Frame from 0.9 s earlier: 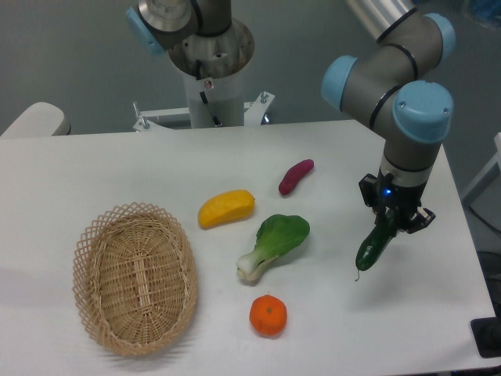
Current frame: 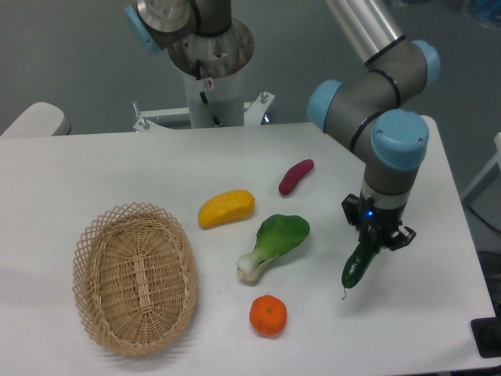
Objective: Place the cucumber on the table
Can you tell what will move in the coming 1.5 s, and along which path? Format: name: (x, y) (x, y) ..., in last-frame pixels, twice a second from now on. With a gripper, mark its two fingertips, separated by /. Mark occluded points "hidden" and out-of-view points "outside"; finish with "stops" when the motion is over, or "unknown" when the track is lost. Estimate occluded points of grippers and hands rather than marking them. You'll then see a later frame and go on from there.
green cucumber: (361, 258) (344, 269) (327, 280) (329, 280)
robot gripper: (361, 239)/(380, 246) (343, 250)/(362, 256) (325, 261)/(344, 266) (319, 255)/(355, 274)

